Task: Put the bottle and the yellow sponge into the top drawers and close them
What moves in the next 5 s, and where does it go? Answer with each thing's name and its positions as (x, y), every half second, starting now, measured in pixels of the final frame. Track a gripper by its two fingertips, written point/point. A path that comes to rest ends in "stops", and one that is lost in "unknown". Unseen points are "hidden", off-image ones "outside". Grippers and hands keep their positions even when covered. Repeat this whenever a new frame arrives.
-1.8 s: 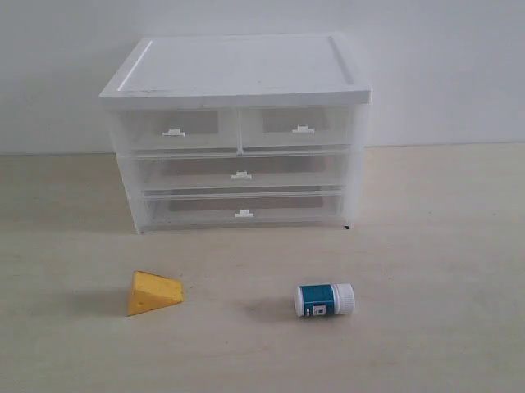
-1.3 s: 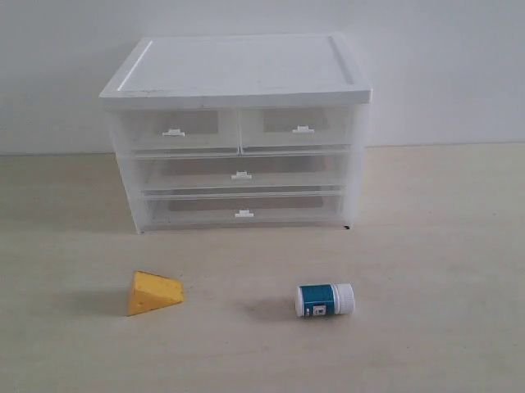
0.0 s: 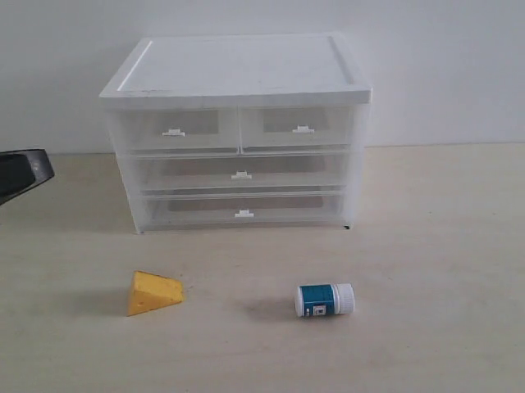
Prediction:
robot's left gripper: (47, 164)/(49, 163) (78, 160)/(80, 160) (78, 145)/(80, 145) (79, 144)/(81, 144) (80, 144)/(82, 144) (83, 137)/(85, 137) (121, 137)/(123, 138) (115, 115)/(118, 117) stops
robot's right gripper: outside outside outside outside outside (472, 65)/(497, 41) (407, 116)/(419, 88) (387, 107)/(399, 80) (382, 93)/(397, 66) (418, 88)/(431, 60) (379, 82)/(388, 52)

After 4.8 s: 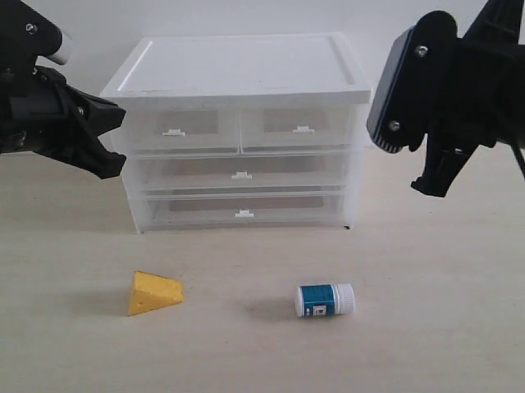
robot's left gripper: (117, 115)/(120, 117) (117, 115)/(120, 117) (117, 115)/(119, 117) (140, 169)/(142, 172) (130, 139)/(132, 141) (135, 113)/(138, 115) (143, 122)/(145, 123) (147, 123)/(149, 124) (155, 127)/(157, 128) stops
robot's right gripper: (396, 94)/(406, 65) (365, 86)/(373, 59) (332, 114)/(342, 91) (319, 116)/(331, 93) (316, 122)/(328, 99) (313, 125)/(324, 102) (314, 137)/(320, 115) (321, 132)/(326, 113) (314, 140)/(319, 121) (306, 153)/(310, 134) (302, 148)/(305, 129)

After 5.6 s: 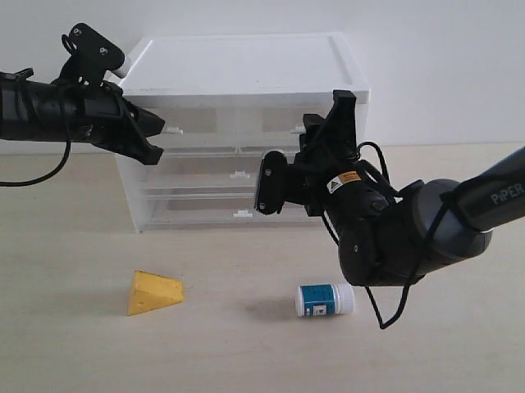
robot's right gripper: (304, 136)/(308, 117) (302, 137)/(306, 118) (299, 135)/(302, 119) (302, 129)/(302, 128) (304, 128)/(304, 127) (305, 124)/(305, 124) (312, 135)/(312, 134) (316, 146)/(316, 145) (306, 144)/(307, 128) (301, 141)/(303, 121) (299, 136)/(299, 117)

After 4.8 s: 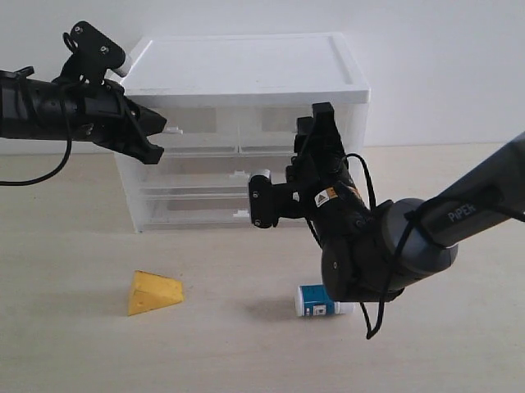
robot's right gripper: (302, 138)/(302, 119) (295, 131)/(294, 112) (304, 134)/(303, 115) (309, 141)/(307, 122) (310, 136)/(308, 118) (311, 134)/(309, 116) (311, 127)/(310, 126) (311, 127)/(311, 126) (311, 128)/(311, 127) (330, 135)/(330, 135) (321, 141)/(320, 130)

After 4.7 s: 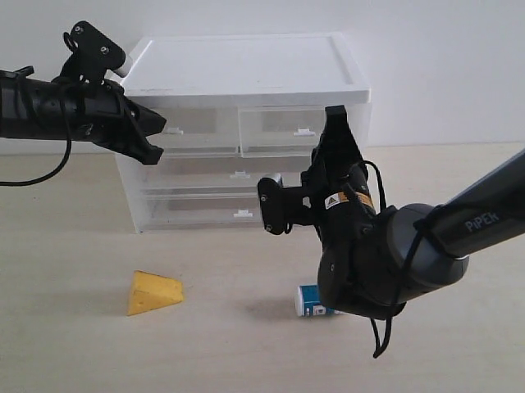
robot's right gripper: (327, 138)/(327, 138) (320, 146)/(316, 124) (315, 137)/(311, 114) (313, 131)/(312, 121) (313, 129)/(313, 128) (313, 129)/(313, 128) (311, 116)/(311, 116) (356, 125)/(356, 125) (305, 166)/(333, 158) (302, 151)/(330, 173) (318, 134)/(313, 168)

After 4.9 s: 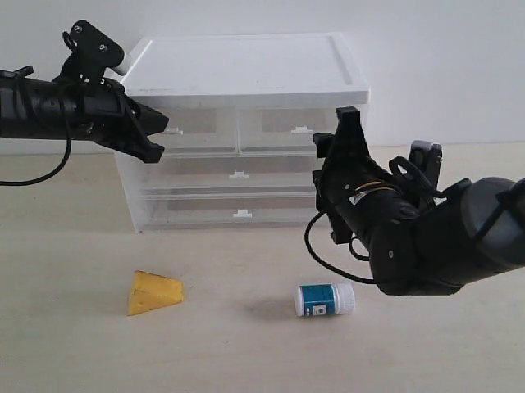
small clear plastic drawer: (294, 127) (294, 127) (294, 127) (294, 127) (294, 127) (294, 127) (294, 127) (299, 129) (302, 132) (303, 136) (304, 141)
robot's right gripper: (318, 137)/(318, 172) (300, 125)/(297, 156) (310, 131)/(309, 145) (304, 112)/(300, 139) (304, 124)/(303, 131) (304, 128)/(304, 128) (304, 128)/(303, 128) (304, 131)/(304, 131) (302, 137)/(302, 137) (302, 142)/(302, 142) (302, 149)/(302, 149)

